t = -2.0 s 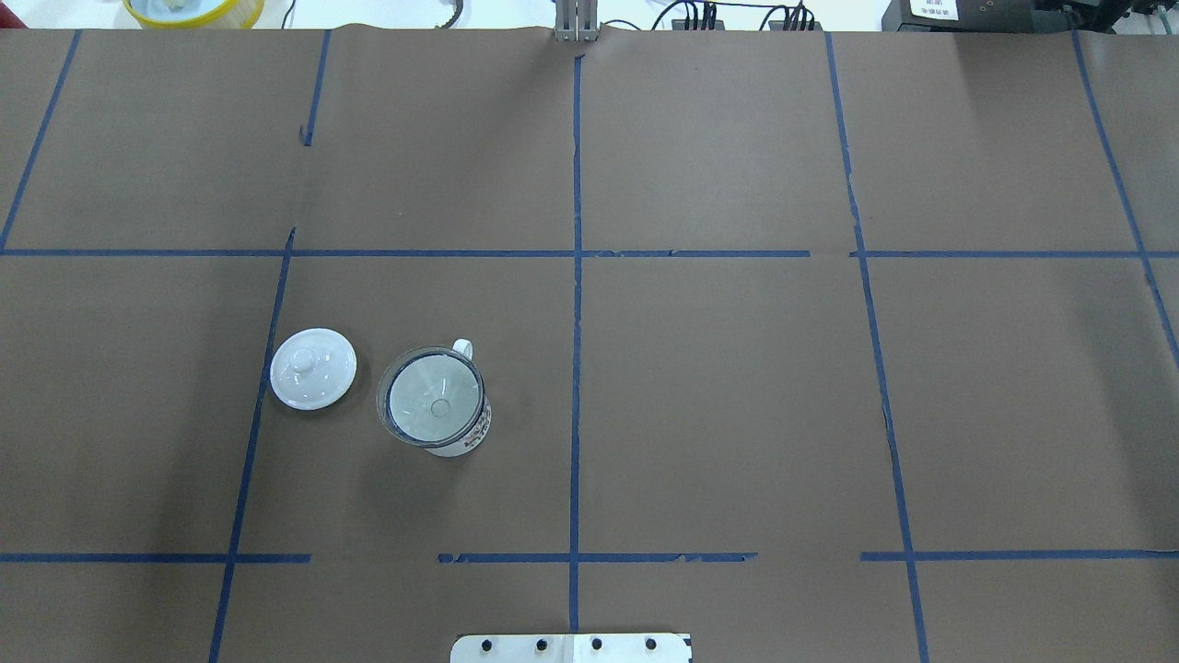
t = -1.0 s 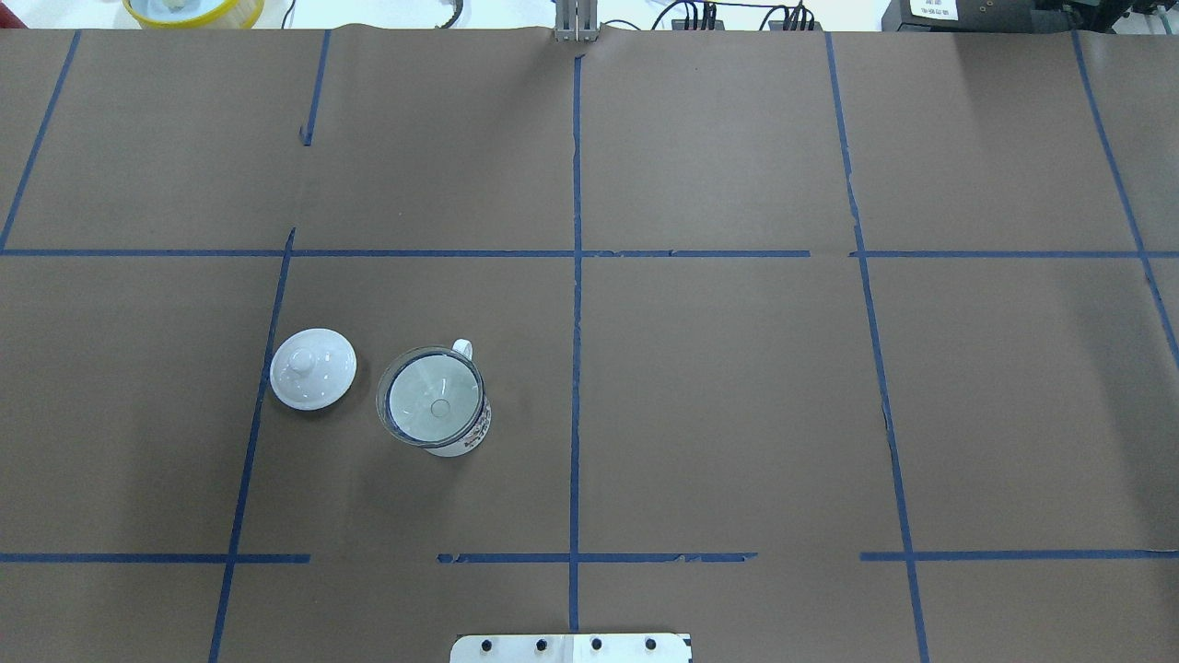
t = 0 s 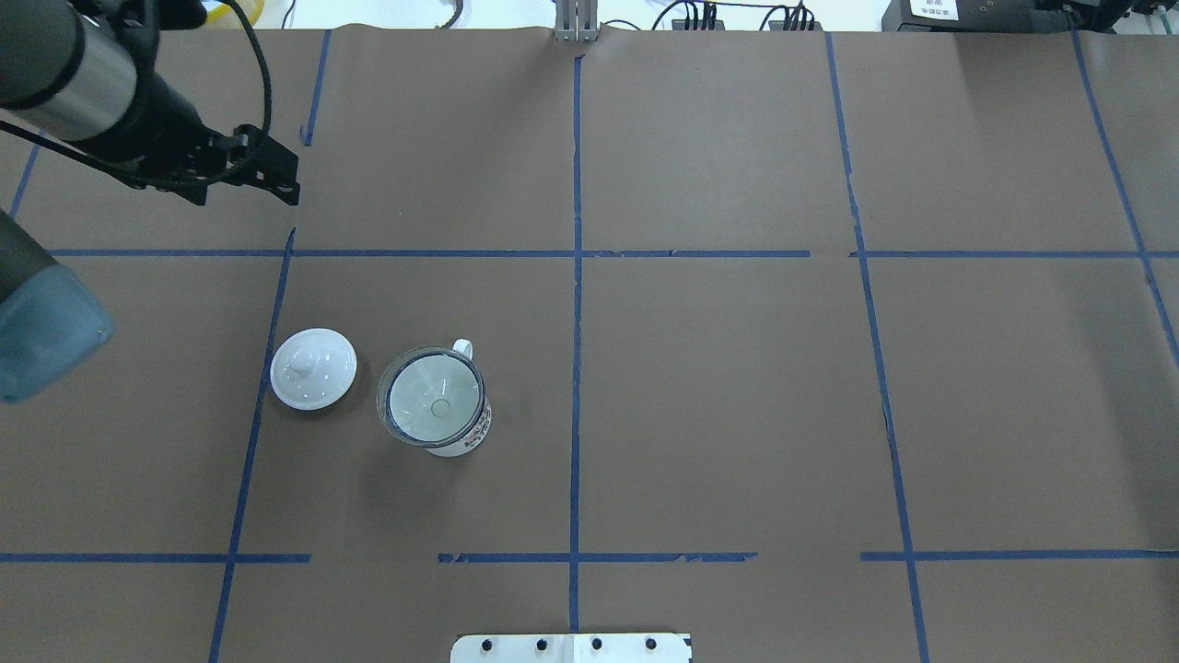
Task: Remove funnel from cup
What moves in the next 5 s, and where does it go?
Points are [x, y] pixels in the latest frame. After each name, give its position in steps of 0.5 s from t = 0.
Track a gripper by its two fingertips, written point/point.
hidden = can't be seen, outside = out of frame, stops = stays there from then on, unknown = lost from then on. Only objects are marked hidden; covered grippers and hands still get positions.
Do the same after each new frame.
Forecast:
clear glass funnel: [433, 398] [433, 398] [433, 398] [433, 398] [433, 398] [429, 396] [405, 365] [380, 334] [372, 286] [383, 219] [388, 186]
robot's left gripper: [210, 197]/[295, 198] [312, 262]/[398, 265] [380, 336]/[464, 338] [432, 386]/[507, 388] [446, 394]/[498, 395] [463, 396]/[484, 396] [466, 384]/[469, 384] [435, 345]/[438, 345] [422, 258]/[425, 257] [425, 166]/[427, 164] [398, 133]/[400, 131]

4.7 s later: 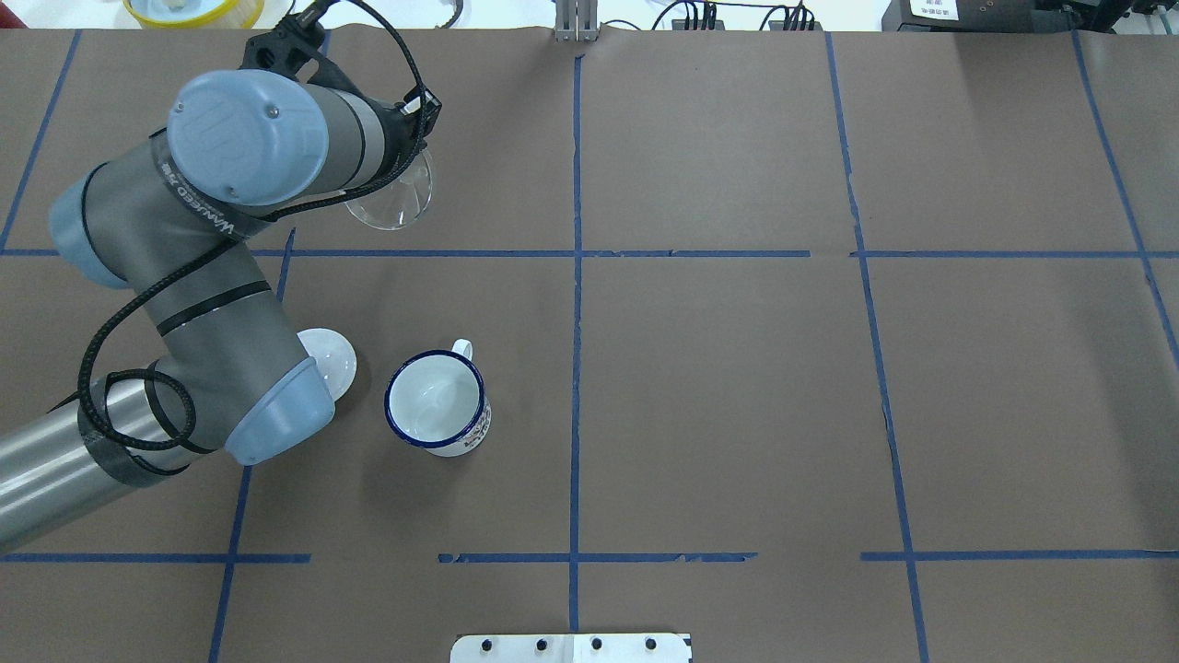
robot's left gripper: [414, 144]/[416, 142] [391, 129]/[392, 127] [394, 144]/[395, 141] [396, 150]/[396, 147] [389, 167]/[400, 137] [379, 178]/[409, 123] [334, 231]/[387, 189] [312, 299]/[382, 282] [268, 321]/[341, 317] [256, 337]/[326, 331] [260, 343]/[329, 337]

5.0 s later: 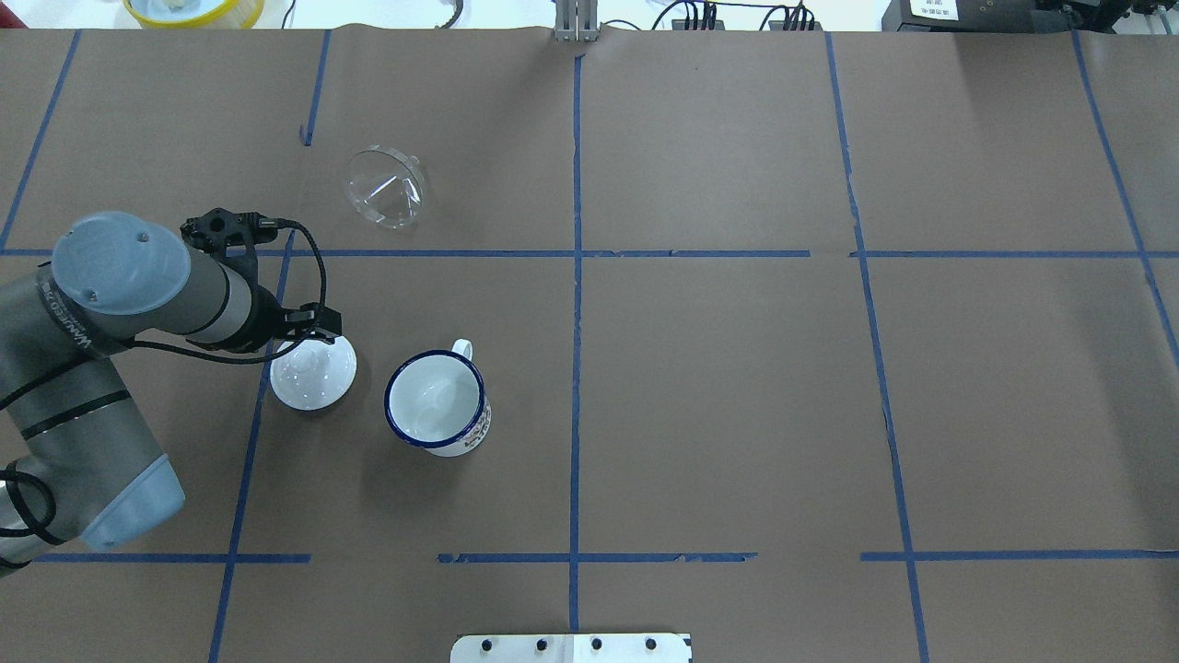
white lid with knob: [313, 368] [313, 368] [312, 367] [291, 346] [269, 324] [314, 333] [401, 378] [437, 392] [435, 387] stops
robot's left gripper: [260, 344]/[330, 338] [270, 358]/[337, 353] [289, 358]/[327, 355] [294, 353]/[321, 351] [249, 316]/[280, 314] [287, 316]/[321, 311] [393, 365]/[425, 358] [415, 375]/[446, 368] stops

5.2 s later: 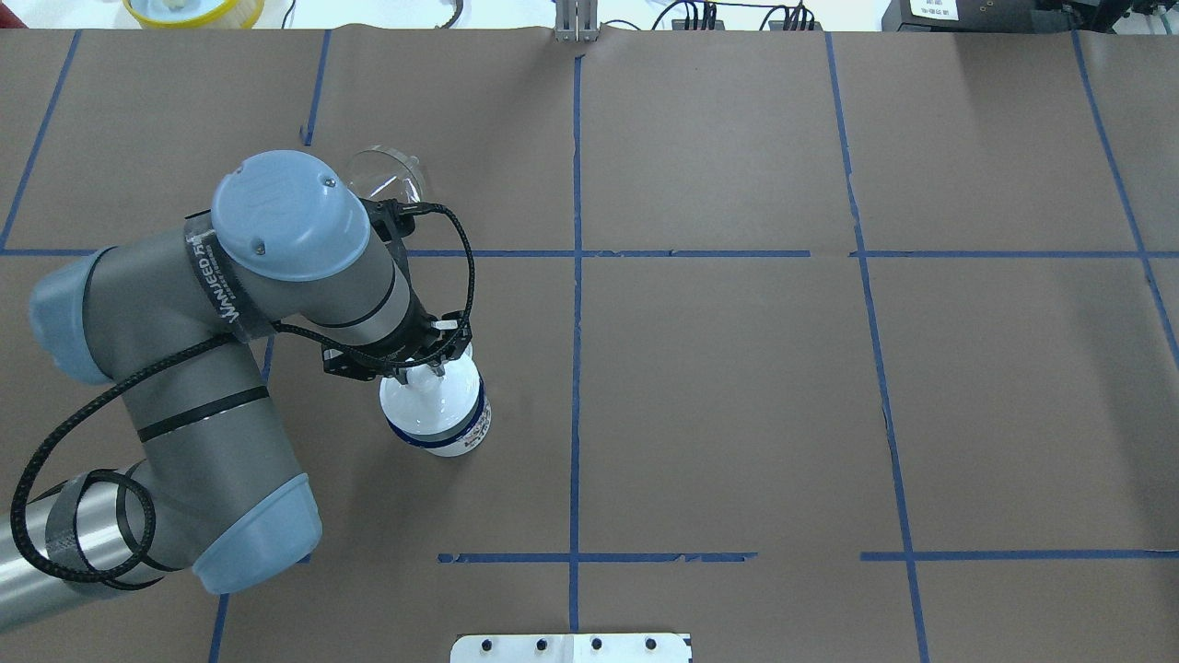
robot's left gripper: [408, 375]/[438, 368] [408, 376]/[438, 369] [412, 374]/[442, 368] [412, 374]/[442, 367] [411, 375]/[441, 368] [408, 376]/[438, 369] [408, 377]/[438, 370] [386, 381]/[456, 366] [380, 379]/[461, 362] [345, 326]/[429, 319] [187, 154]/[272, 166]

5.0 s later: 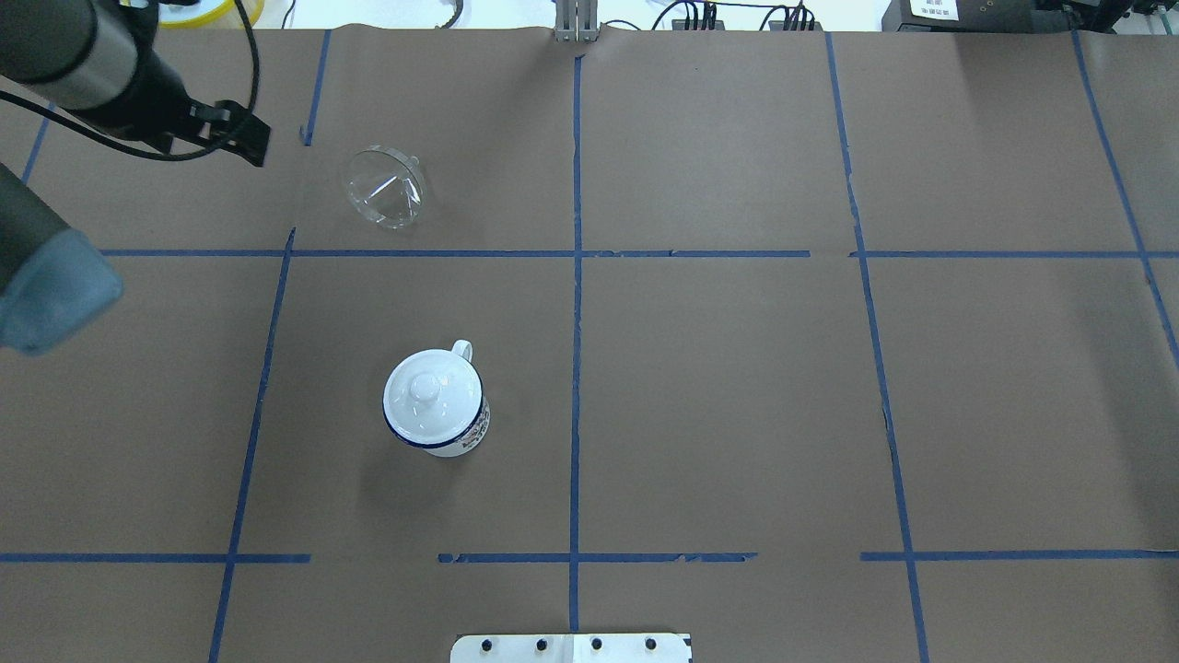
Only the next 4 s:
robot's left gripper: [174, 148]/[259, 161] outside outside outside outside outside stops

